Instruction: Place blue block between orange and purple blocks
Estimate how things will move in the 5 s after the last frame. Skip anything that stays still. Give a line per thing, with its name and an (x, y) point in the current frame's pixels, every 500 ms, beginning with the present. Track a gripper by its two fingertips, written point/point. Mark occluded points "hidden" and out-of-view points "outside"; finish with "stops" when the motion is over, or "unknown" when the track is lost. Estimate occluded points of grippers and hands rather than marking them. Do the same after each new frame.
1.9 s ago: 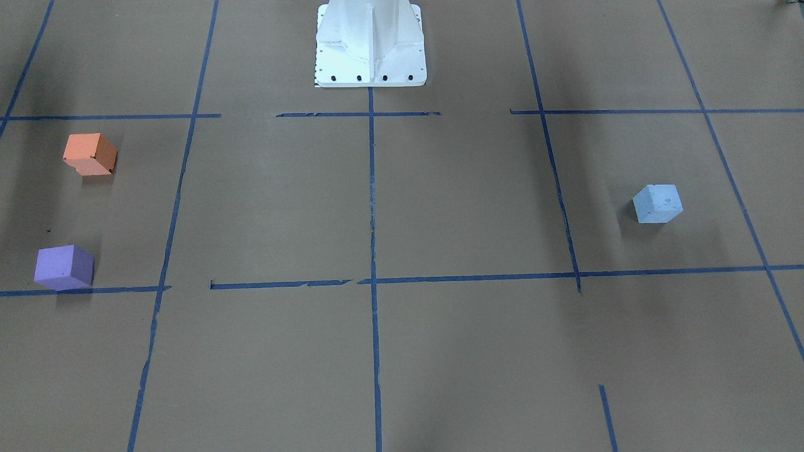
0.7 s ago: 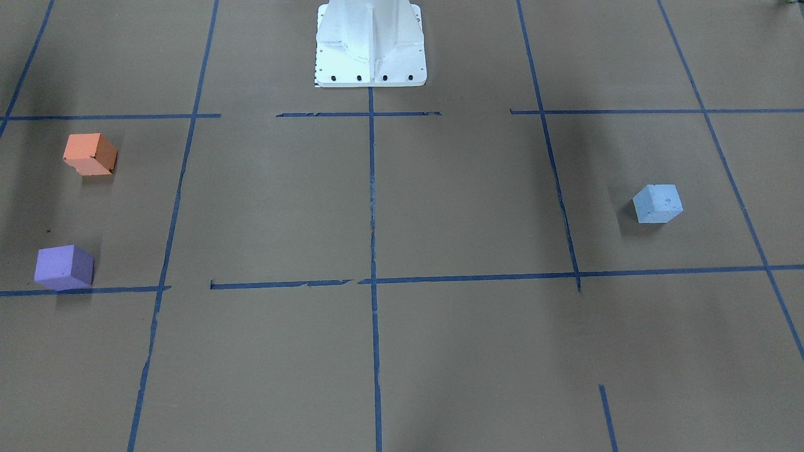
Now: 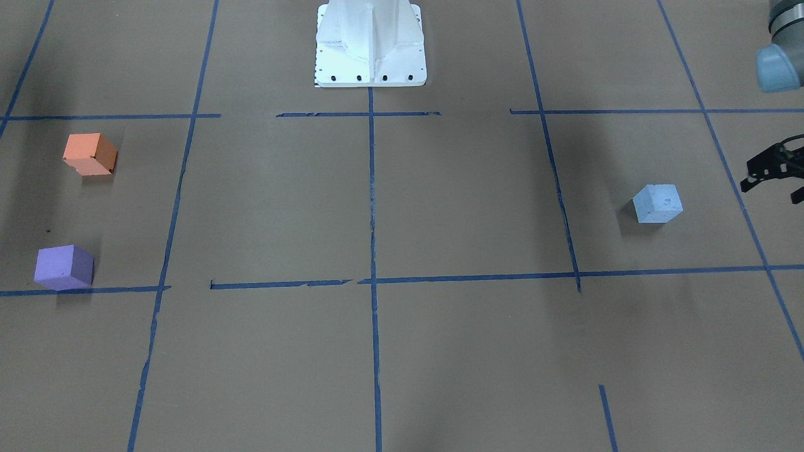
light blue block: (657, 203) (657, 203) (657, 203) (624, 202) (547, 199) (470, 196) (420, 196) (390, 199) (377, 200) stops
robot's left gripper: (755, 206)/(711, 200) (694, 211)/(653, 210) (679, 209)/(640, 209) (666, 211)/(640, 210) (613, 211)/(583, 210) (460, 200)/(431, 202) (396, 211)/(368, 213) (393, 208)/(353, 211) (423, 211)/(375, 215) (550, 194)/(497, 194) (722, 175)/(663, 171)

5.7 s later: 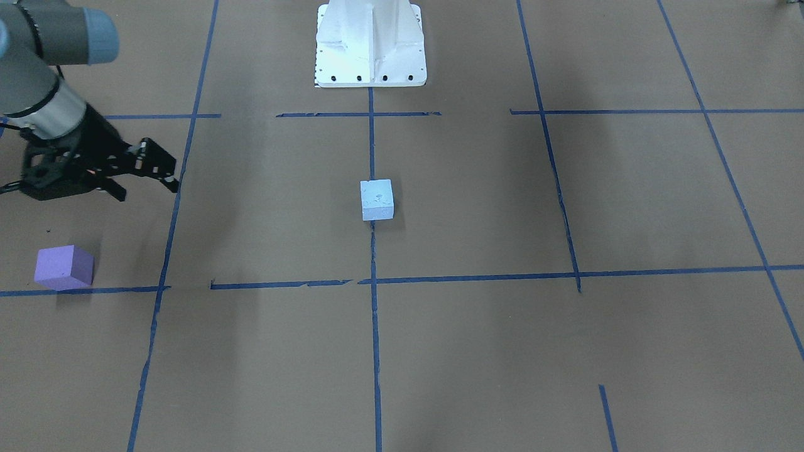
light blue block: (377, 200) (377, 200) (377, 200) (377, 200) (376, 200) (373, 202) (366, 209) (316, 212) (208, 210) (101, 208) (83, 209)
robot's right gripper: (177, 188)/(128, 197) (315, 184)/(268, 188) (390, 197)/(343, 197) (397, 196)/(353, 196) (396, 202)/(353, 202) (390, 208)/(359, 208) (378, 220)/(350, 219) (280, 238)/(249, 239) (155, 229)/(123, 231) (106, 214)/(75, 215) (98, 215)/(67, 216)

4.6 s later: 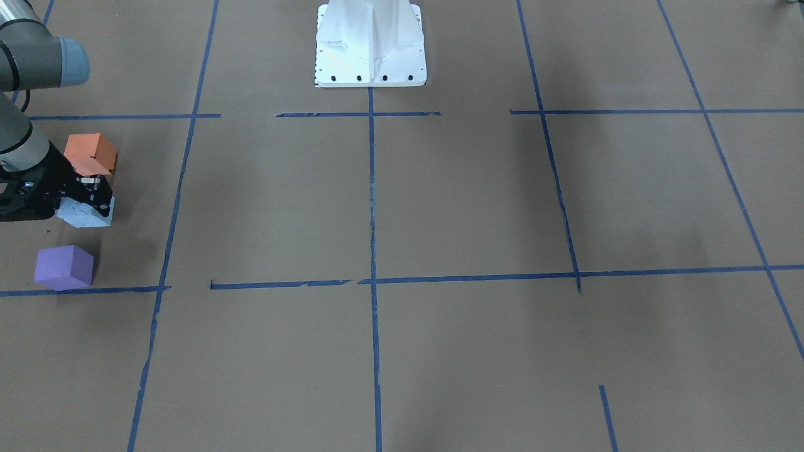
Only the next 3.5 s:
robot's right gripper: (103, 213)/(72, 214) (98, 216)/(67, 217) (103, 213)/(57, 216) (37, 206)/outside outside outside outside outside

